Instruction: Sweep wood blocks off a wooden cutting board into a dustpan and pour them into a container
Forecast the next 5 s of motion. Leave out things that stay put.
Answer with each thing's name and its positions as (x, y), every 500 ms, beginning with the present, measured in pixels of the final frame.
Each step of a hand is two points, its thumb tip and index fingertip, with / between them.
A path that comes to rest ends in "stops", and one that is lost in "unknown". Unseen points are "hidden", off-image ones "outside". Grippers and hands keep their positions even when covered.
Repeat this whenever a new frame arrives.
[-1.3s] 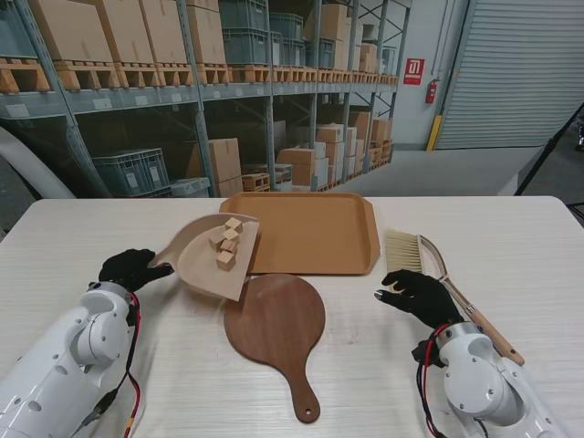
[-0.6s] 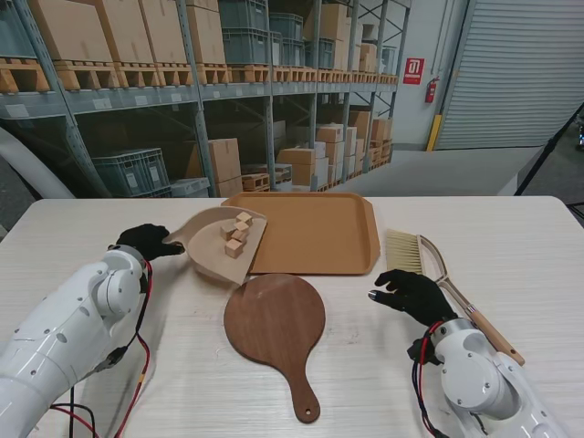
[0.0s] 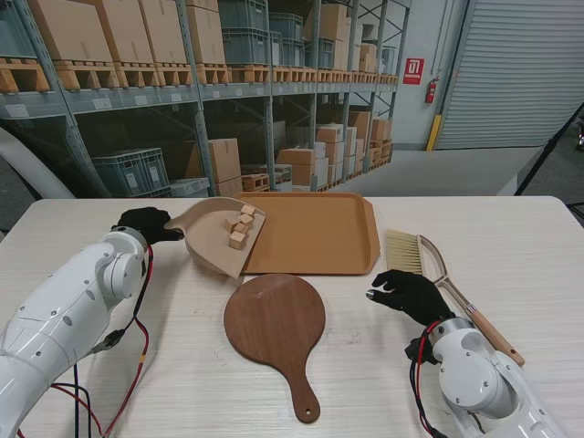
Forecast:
beige dustpan: (217, 235) (212, 233) (204, 230) (182, 235) (171, 256) (159, 276) (152, 290) stops
small wooden block: (247, 213) (259, 217) (276, 221) stops
small wooden block: (245, 222) (269, 229) (281, 231) stops
small wooden block: (231, 224) (255, 229) (269, 234) stops
small wooden block: (241, 231) (268, 240) stops
small wooden block: (237, 240) (266, 253) stops
left hand: (182, 235)/(169, 217) (177, 231)/(165, 213) (166, 231)/(154, 214) (145, 245)/(128, 230) (135, 270)/(117, 257) (126, 295)/(105, 285) (121, 314)/(99, 305) (122, 322)/(97, 310) (129, 321)/(101, 303) (143, 309)/(119, 286) (166, 291)/(147, 264)
right hand: (368, 294)/(373, 285) (366, 294)/(372, 285) (366, 292)/(372, 284) (368, 290)/(373, 282) (367, 292)/(373, 284) (367, 293)/(373, 286) (367, 294)/(374, 287) (368, 294)/(374, 287) (367, 292)/(373, 285) (364, 287)/(370, 280) (359, 282)/(364, 274)

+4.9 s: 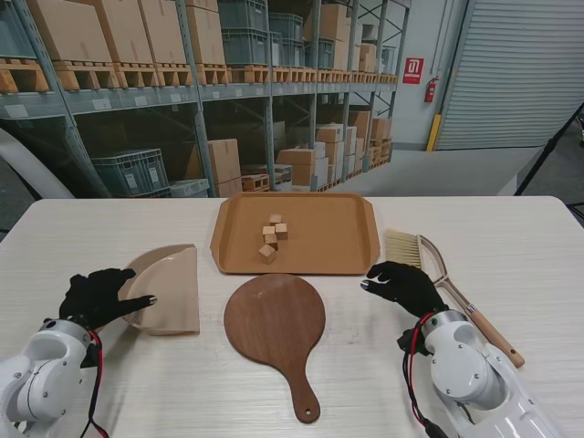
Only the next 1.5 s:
left hand: (154, 299)/(133, 272) (203, 277)/(190, 255) (244, 270)/(235, 255) (285, 264)/(281, 255)
right hand: (362, 284)/(368, 276) (344, 282)/(349, 274) (326, 286)/(331, 279) (308, 289)/(312, 285)

